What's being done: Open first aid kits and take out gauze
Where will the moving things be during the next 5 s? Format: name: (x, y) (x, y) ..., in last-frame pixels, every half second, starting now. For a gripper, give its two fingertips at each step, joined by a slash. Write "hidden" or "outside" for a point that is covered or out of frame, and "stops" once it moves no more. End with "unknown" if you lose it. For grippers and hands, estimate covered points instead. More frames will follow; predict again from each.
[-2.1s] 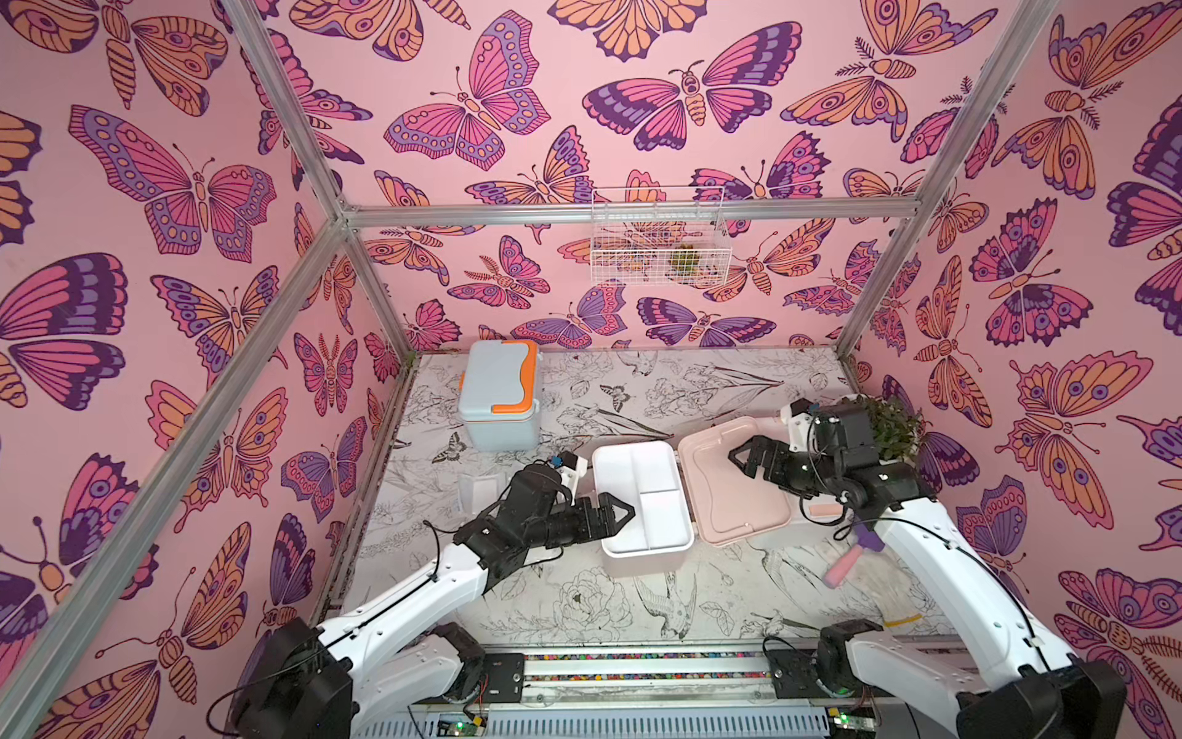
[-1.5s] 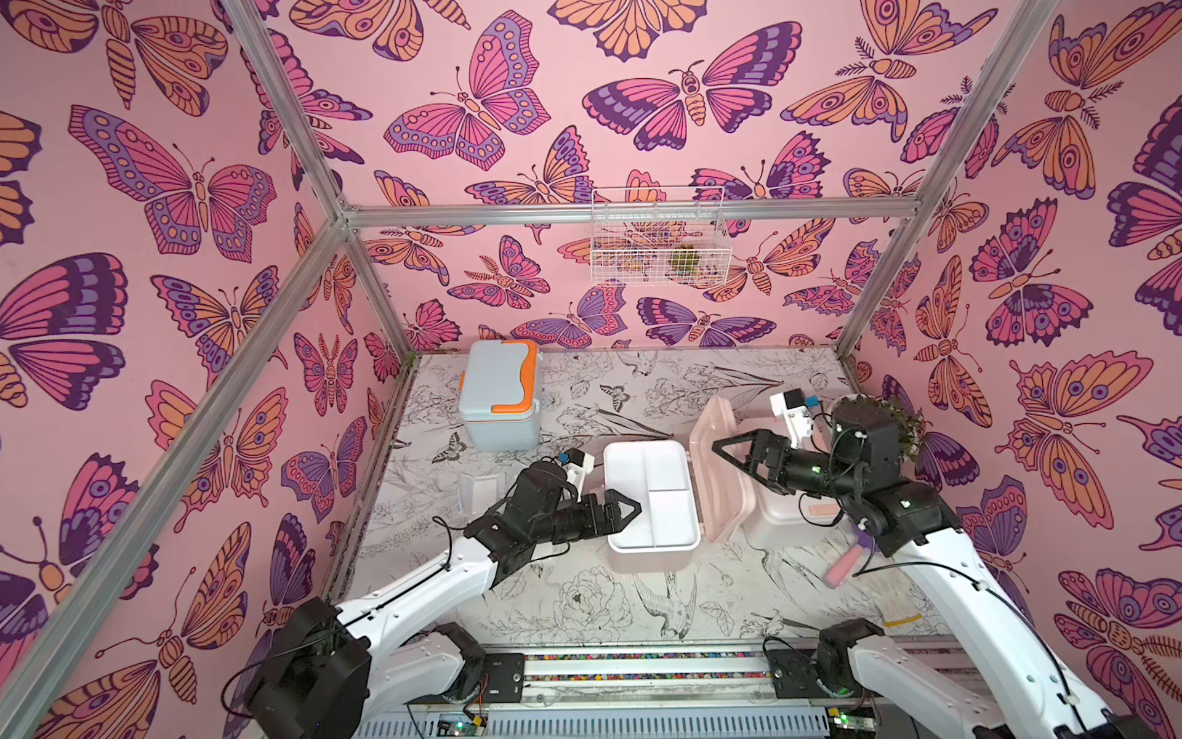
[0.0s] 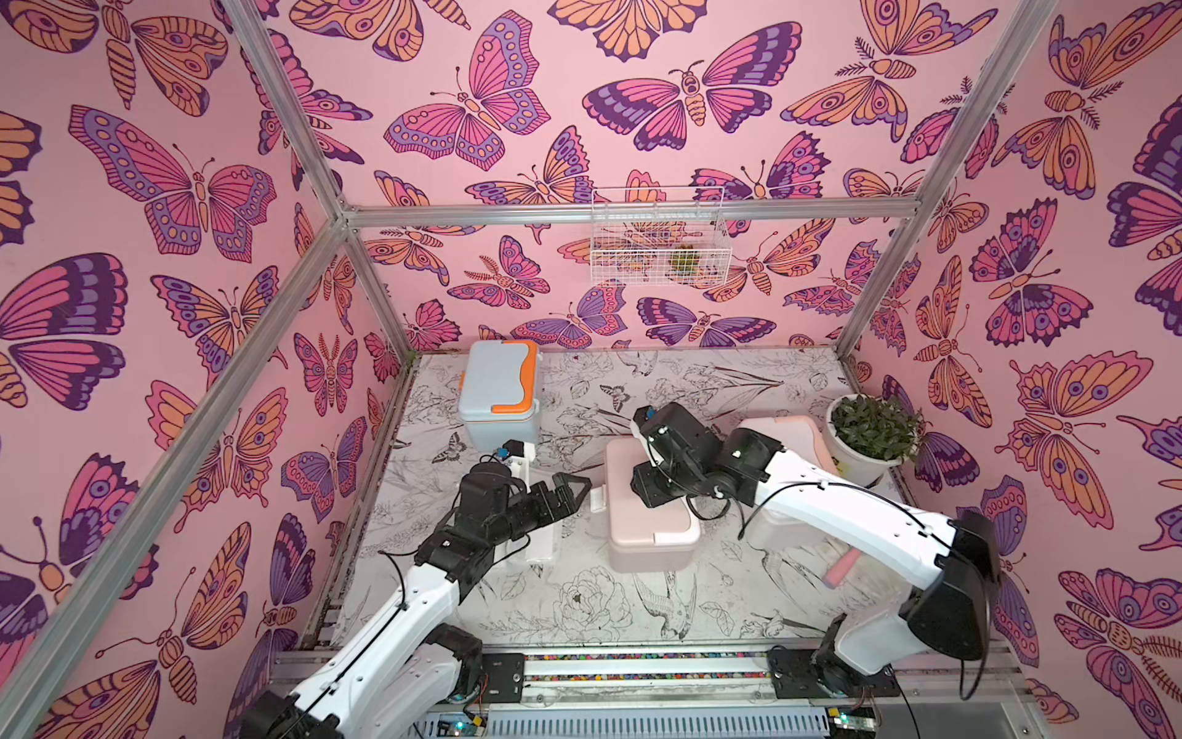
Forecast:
robot's left gripper: (559, 497)/(590, 483) (582, 494)/(604, 475) (607, 503)/(622, 482) (609, 492)/(618, 471) (603, 494)/(614, 473) (589, 497)/(607, 479) (591, 498)/(613, 482) (601, 498)/(625, 483) (596, 498)/(622, 484) (605, 499)/(634, 485) (610, 502)/(642, 488)
robot's right gripper: (630, 484)/(647, 479) (637, 488)/(653, 481) (638, 487)/(654, 481) (638, 488)/(654, 482) (637, 488)/(652, 482) (637, 488)/(652, 483) (636, 488)/(651, 482) (635, 488)/(650, 482) (652, 498)/(687, 487) (660, 505)/(694, 498) (661, 498)/(698, 491)

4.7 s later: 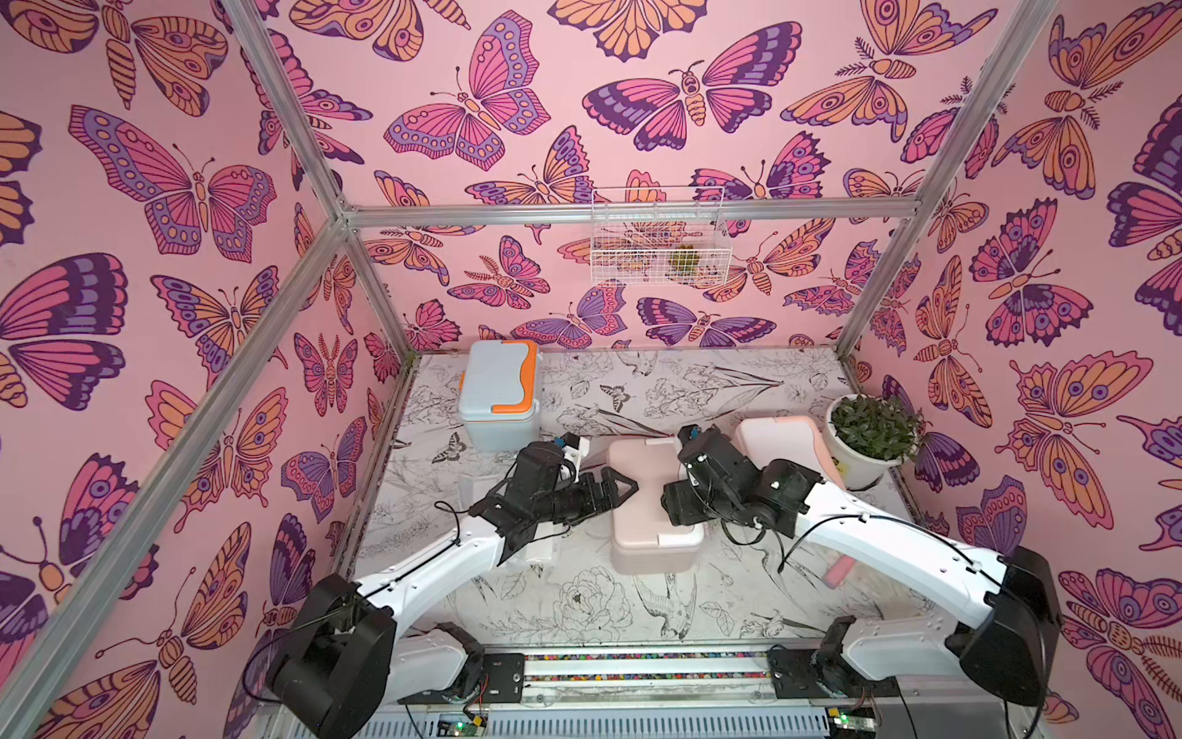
pink first aid kit: (656, 504) (658, 504) (663, 486) (669, 467) (672, 447) (671, 425) (670, 406) (670, 406) (670, 406) (675, 401) (685, 386)
blue and orange first aid kit: (500, 394) (500, 394) (500, 394) (500, 394) (500, 394) (500, 394) (506, 394) (531, 394) (557, 395) (584, 396) (607, 397)
robot's left gripper: (607, 501)/(638, 487) (607, 497)/(638, 483) (610, 506)/(642, 496) (627, 491)/(662, 481) (633, 432)/(665, 418) (625, 399)/(655, 385) (543, 371)/(584, 359) (454, 385)/(491, 363) (494, 386)/(531, 372) (551, 386)/(588, 383) (569, 389)/(605, 389)
robot's right gripper: (660, 502)/(693, 495) (669, 502)/(715, 491) (655, 588)/(690, 552) (658, 548)/(697, 534) (657, 482)/(694, 479) (654, 453)/(689, 454) (649, 459)/(686, 458) (639, 469)/(676, 467) (641, 472)/(678, 469) (653, 462)/(688, 462) (664, 426)/(688, 432)

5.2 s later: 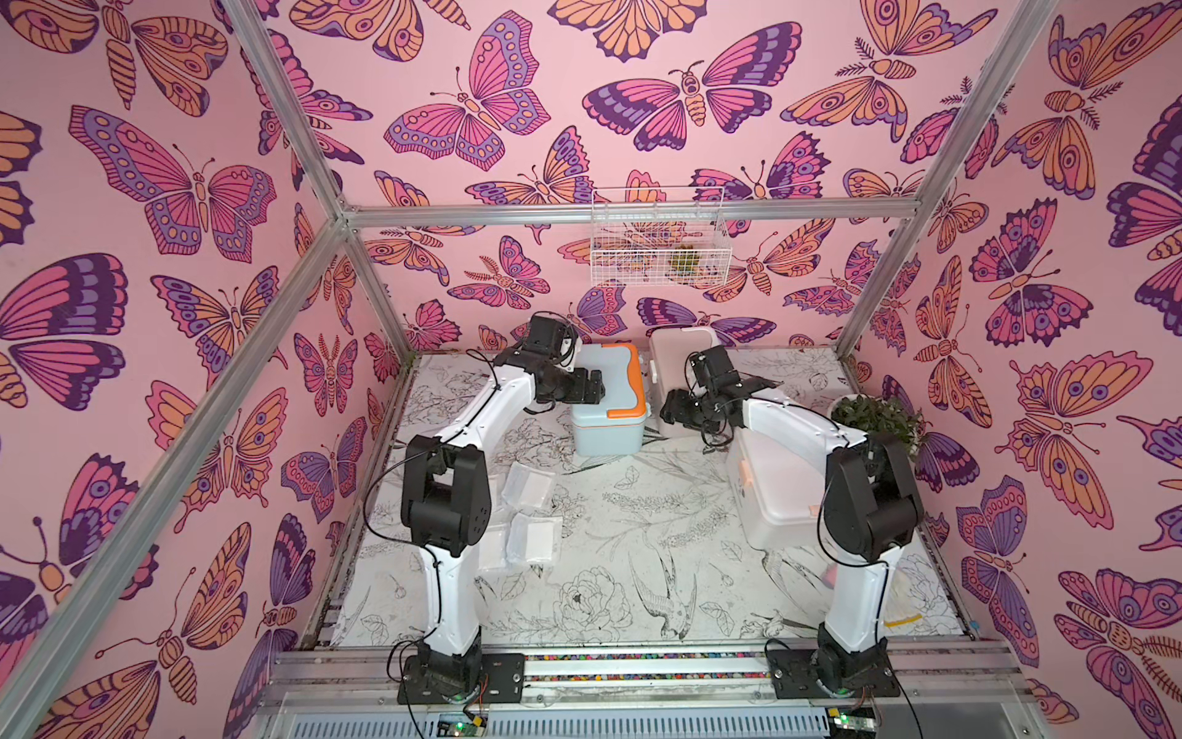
blue and orange first aid kit: (609, 397) (609, 397) (616, 414) (628, 442) (659, 467) (679, 481) (691, 492) (696, 497) (693, 495) (678, 504) (683, 504)
robot's left gripper: (568, 394)/(606, 394) (550, 391)/(589, 384) (577, 413)/(614, 404) (588, 457)/(628, 452) (621, 494)/(665, 500) (639, 515)/(681, 519) (639, 512)/(678, 516) (627, 488)/(664, 488) (650, 510)/(686, 507) (628, 517)/(660, 512) (618, 497)/(638, 480)
robot's right gripper: (662, 413)/(687, 421) (635, 388)/(665, 398) (622, 399)/(643, 407) (636, 449)/(659, 455) (666, 510)/(697, 512) (682, 537)/(719, 533) (694, 517)/(738, 510) (691, 485)/(738, 480) (682, 481)/(725, 476) (686, 516)/(730, 508) (671, 493)/(701, 483)

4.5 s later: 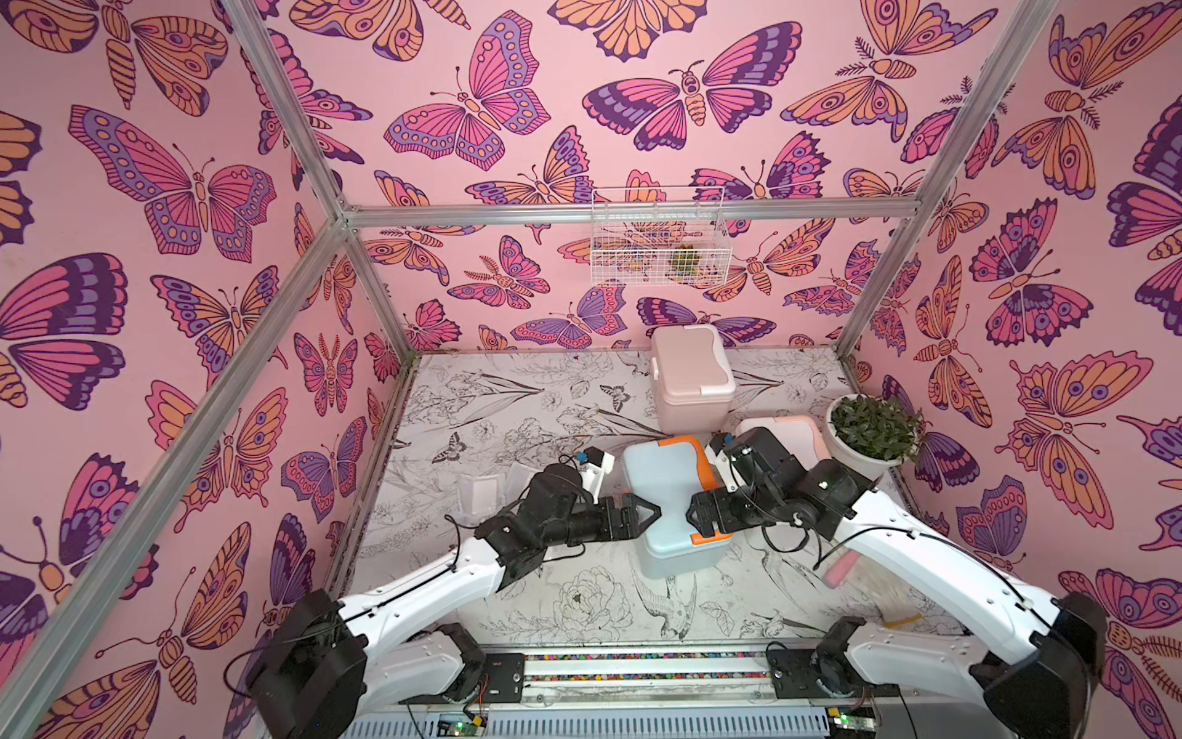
robot's left gripper: (628, 517)/(660, 512) (618, 497)/(638, 480) (645, 499)/(654, 484) (642, 493)/(647, 480) (638, 502)/(648, 485) (647, 498)/(654, 482) (644, 502)/(650, 484) (632, 489)/(634, 475) (612, 487)/(628, 476) (618, 502)/(657, 501) (601, 513)/(641, 513)
robot's right gripper: (686, 516)/(730, 508) (671, 493)/(701, 483) (660, 495)/(683, 487) (657, 487)/(680, 479) (677, 492)/(708, 482) (676, 493)/(701, 485) (670, 487)/(694, 480) (667, 484)/(691, 477) (679, 493)/(716, 483) (699, 507)/(741, 498) (696, 506)/(739, 497)

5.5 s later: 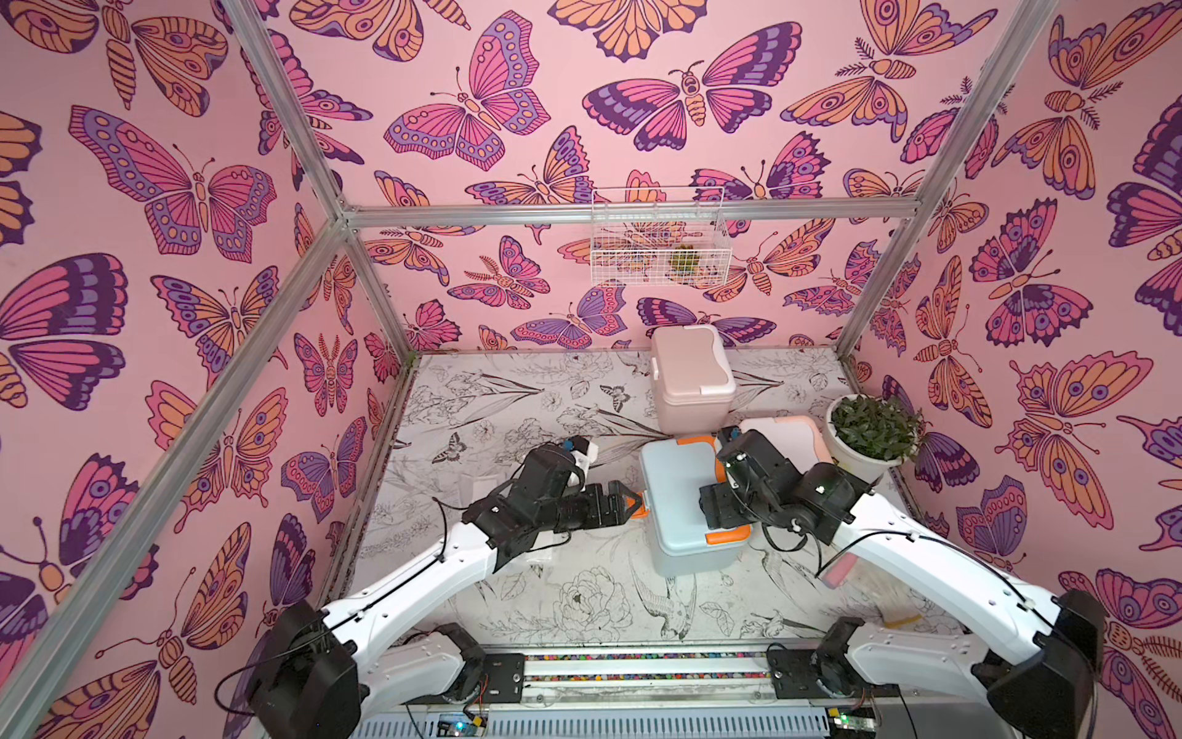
robot's left gripper: (604, 508)/(640, 501) (635, 496)/(658, 483) (641, 494)/(661, 482) (645, 496)/(666, 483) (646, 496)/(668, 483) (645, 497)/(671, 482) (644, 498)/(673, 482) (645, 498)/(670, 484) (644, 498)/(667, 485) (642, 497)/(673, 478) (642, 493)/(669, 472)

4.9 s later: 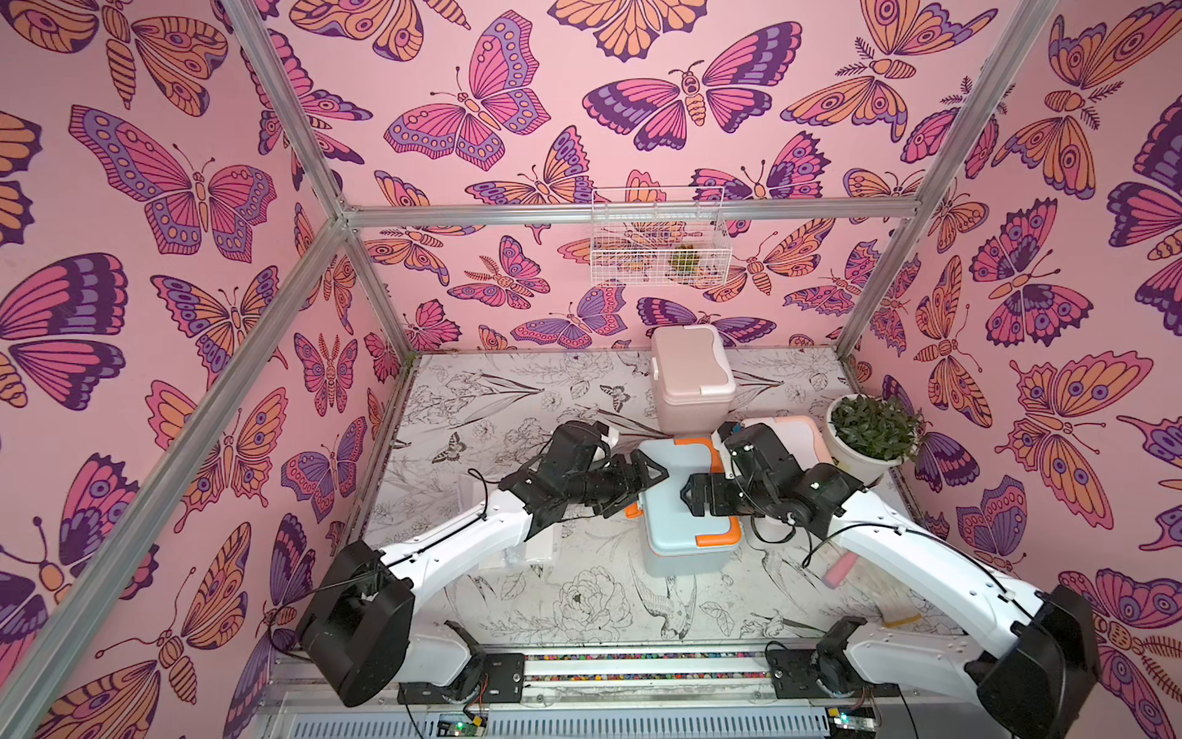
white gauze packet: hidden hidden hidden (704, 471) (704, 471) (704, 471) (704, 471) (704, 471) (692, 470) (650, 464) (607, 458)
robot's left gripper: (640, 495)/(669, 474) (649, 485)/(674, 464) (685, 469)/(711, 451) (747, 457)/(787, 448) (754, 457)/(799, 454) (715, 465)/(764, 466) (673, 463)/(711, 466) (682, 467)/(702, 470) (688, 472)/(692, 472) (689, 452)/(691, 452) (600, 447)/(602, 447)
robot's right gripper: (681, 494)/(725, 494) (693, 494)/(738, 495) (725, 487)/(771, 488) (774, 481)/(821, 485) (739, 493)/(780, 489) (769, 492)/(804, 494) (754, 498)/(800, 498) stops

